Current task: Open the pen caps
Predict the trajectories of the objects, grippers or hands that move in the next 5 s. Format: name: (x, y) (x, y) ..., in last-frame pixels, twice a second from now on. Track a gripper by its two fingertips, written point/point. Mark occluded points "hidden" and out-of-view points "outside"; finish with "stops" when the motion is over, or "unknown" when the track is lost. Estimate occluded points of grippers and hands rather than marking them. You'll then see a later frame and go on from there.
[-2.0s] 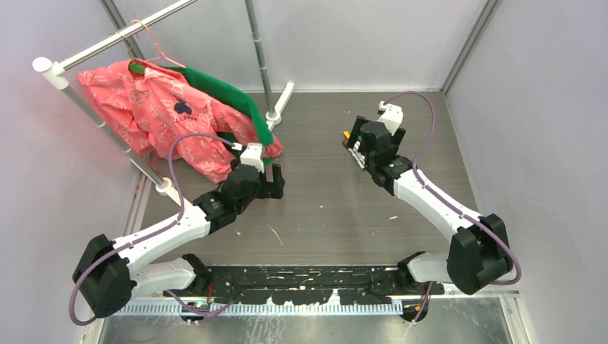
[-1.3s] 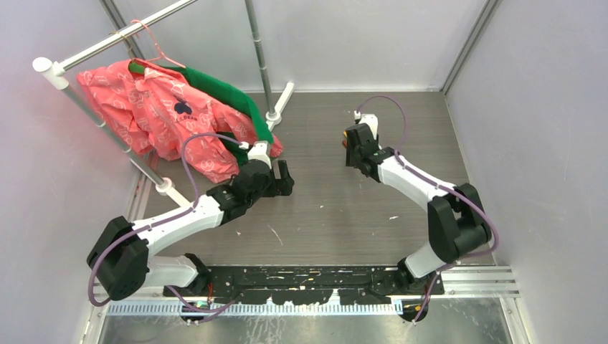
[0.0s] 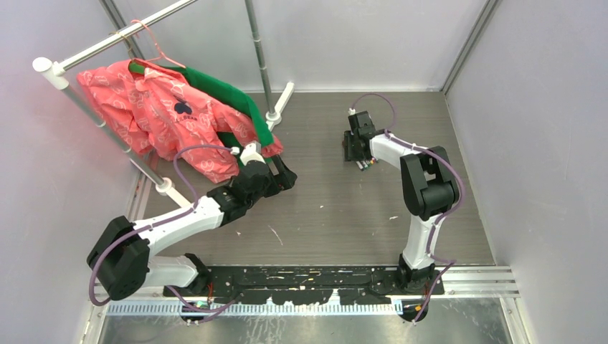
white marker with brown tip: (355, 157) (352, 159) (348, 162) (336, 172) (324, 180) (311, 184) (301, 199) (297, 203) (295, 204) (297, 203) (290, 198)
brown marker cap: (346, 144) (344, 146) (345, 148) (331, 157) (318, 164) (301, 166) (290, 183) (287, 185) (286, 187) (287, 186) (277, 184)
robot's left gripper: (273, 182)/(295, 175) (274, 183)/(295, 175) (273, 187)/(295, 177) (267, 197)/(288, 186) (265, 197)/(287, 186) (274, 196)/(296, 185) (281, 189)/(301, 177) (282, 185)/(292, 178) (283, 182)/(289, 178) (290, 181)/(292, 179) (278, 179)/(280, 177)
robot's right gripper: (349, 159)/(359, 159) (352, 160)/(355, 160) (348, 163)/(350, 163) (337, 174)/(339, 173) (325, 181)/(327, 180) (310, 186)/(312, 185) (301, 200)/(303, 199) (296, 204)/(298, 203) (295, 206)/(297, 204) (298, 205)/(300, 204) (292, 202)/(294, 200)

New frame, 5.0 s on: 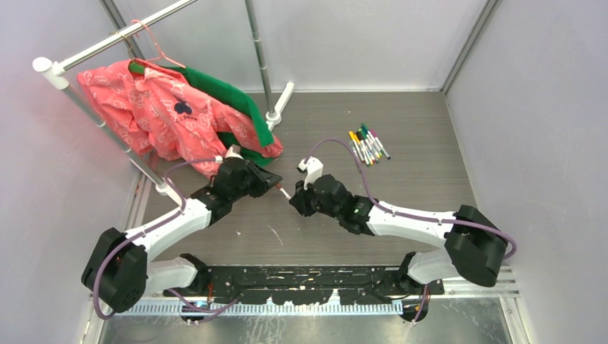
white marker with brown tip: (290, 198) (291, 199) (293, 198) (290, 191) (278, 162) (282, 181) (291, 190) (293, 193) (296, 192) (305, 197) (320, 209)
brown marker cap: (276, 184) (276, 185) (280, 184) (276, 177) (261, 154) (269, 168) (281, 175) (284, 176) (287, 176) (285, 170) (274, 159)
robot's left gripper: (277, 179)/(279, 177) (277, 181)/(279, 178) (281, 179)/(282, 176) (280, 177)/(282, 175) (262, 149)/(263, 147) (270, 163)/(271, 161) (284, 172)/(286, 171) (286, 171)/(288, 170) (289, 174)/(291, 172) (292, 171)/(293, 169) (278, 155)/(280, 153)
robot's right gripper: (292, 201)/(294, 200) (292, 202)/(294, 201) (295, 200)/(297, 199) (295, 199)/(297, 198) (316, 224)/(316, 224) (307, 207)/(320, 200) (293, 197)/(305, 189) (294, 192)/(297, 191) (297, 197)/(299, 196) (300, 196)/(302, 195) (319, 214)/(321, 213)

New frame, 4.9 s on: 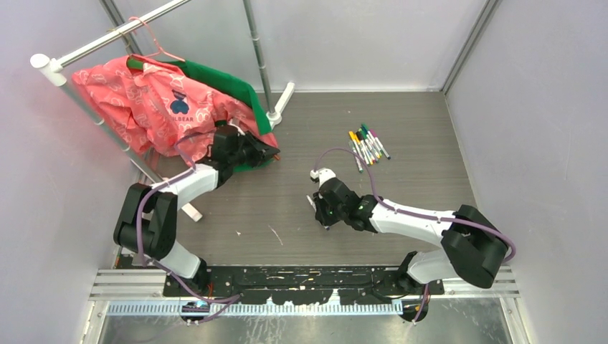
white marker with brown tip: (318, 212) (330, 188) (333, 189) (335, 191) stops
brown marker cap: (275, 156) (274, 179) (274, 194) (274, 199) stops
white marker with grey tip: (356, 157) (356, 157) (356, 157) (356, 157) (356, 157) hidden (356, 157) (356, 157) (355, 158) (341, 168) (329, 176)
grey marker cap: (351, 144) (351, 144) (351, 144) (351, 144) hidden hidden hidden hidden hidden (334, 157) (325, 163)
robot's left gripper: (277, 153)/(278, 151) (277, 177)/(280, 176) (274, 191)/(277, 191) (271, 194)/(277, 195) (268, 194)/(279, 194) (265, 184)/(285, 184) (270, 180)/(289, 180) (270, 181)/(290, 180) (270, 187)/(294, 182) (273, 195)/(292, 187) (278, 193)/(293, 183)
robot's right gripper: (318, 216)/(320, 215) (327, 191)/(329, 191) (333, 192)/(336, 192) (330, 192)/(339, 192) (331, 190)/(343, 189) (345, 161)/(358, 162) (351, 166)/(362, 166) (352, 161)/(361, 161) (354, 161)/(357, 161) (343, 175)/(346, 175) (332, 184)/(334, 183)

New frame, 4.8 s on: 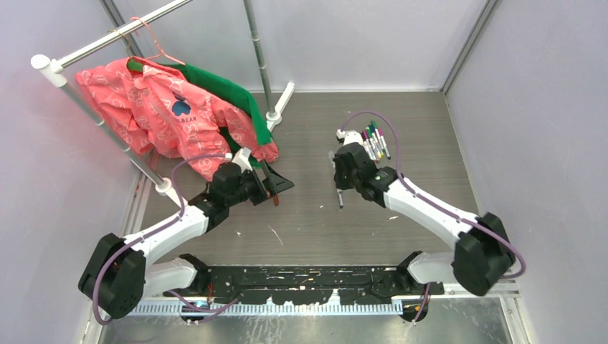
white marker with grey tip: (335, 169) (318, 190) (304, 204) (301, 206) (302, 206) (304, 206) (304, 206) (313, 215) (328, 202) (334, 192) (334, 191)
grey marker cap: (332, 156) (313, 176) (298, 191) (295, 193) (296, 192) (297, 192) (297, 192) (287, 180) (271, 189) (265, 199) (269, 201)
robot's left gripper: (277, 193)/(292, 183) (286, 194)/(299, 184) (292, 193)/(302, 185) (295, 190)/(298, 188) (297, 189)/(298, 188) (302, 189)/(303, 188) (298, 187)/(300, 186) (286, 171)/(288, 170) (273, 183)/(275, 182) (264, 197)/(266, 196) (266, 199)/(271, 197)
robot's right gripper: (336, 178)/(339, 177) (316, 200)/(318, 199) (304, 210)/(307, 209) (301, 213)/(303, 212) (300, 213)/(303, 211) (302, 211)/(303, 210) (300, 210)/(302, 209) (309, 221)/(312, 220) (330, 199)/(333, 199) (336, 192)/(339, 192) (336, 193)/(339, 193)

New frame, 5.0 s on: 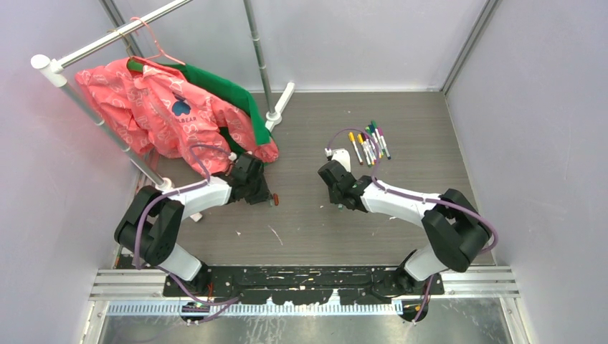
white marker with brown tip: (339, 191) (343, 191) hidden (355, 186) (353, 188) stops
robot's left gripper: (266, 199)/(271, 197) (266, 199)/(272, 197) (263, 201)/(269, 199) (260, 199)/(266, 197) (260, 198)/(266, 196) (262, 200)/(269, 197) (263, 201)/(271, 198) (262, 196)/(277, 191) (262, 192)/(278, 186) (260, 192)/(280, 185) (257, 191)/(281, 181)
robot's right gripper: (337, 193)/(339, 193) (335, 192)/(340, 191) (335, 190)/(341, 189) (356, 174)/(362, 175) (358, 182)/(362, 182) (354, 183)/(358, 184) (354, 176)/(360, 177) (355, 158)/(364, 159) (354, 152)/(363, 153) (358, 155)/(359, 155) (353, 161)/(353, 161)

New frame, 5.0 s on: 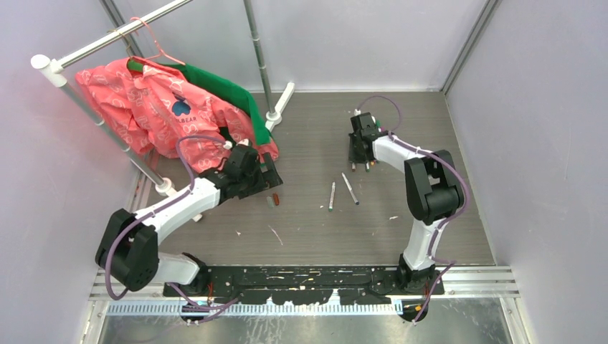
white marker with yellow tip: (352, 154) (332, 161) (320, 183) (312, 198) (310, 199) (311, 199) (311, 198) (314, 200) (318, 205) (323, 207) hidden
yellow marker cap: hidden (325, 150) (314, 169) (306, 182) (303, 183) (304, 183) (305, 183) (300, 175) (293, 163) (286, 157) (281, 174)
robot's left gripper: (257, 191)/(282, 181) (261, 192)/(283, 181) (287, 191)/(307, 180) (299, 185)/(315, 175) (304, 180)/(309, 178) (306, 179)/(308, 178) (310, 178)/(312, 177) (310, 178)/(312, 177) (308, 173)/(310, 171) (291, 151)/(292, 150) (282, 171)/(285, 170)
robot's right gripper: (353, 161)/(354, 161) (337, 167)/(338, 167) (324, 201)/(324, 200) (314, 204)/(315, 204) (311, 207)/(311, 207) (310, 207)/(311, 207) (306, 208)/(309, 207) (309, 209)/(312, 208) (307, 201)/(309, 201) (319, 217)/(321, 216) (329, 202)/(332, 201)

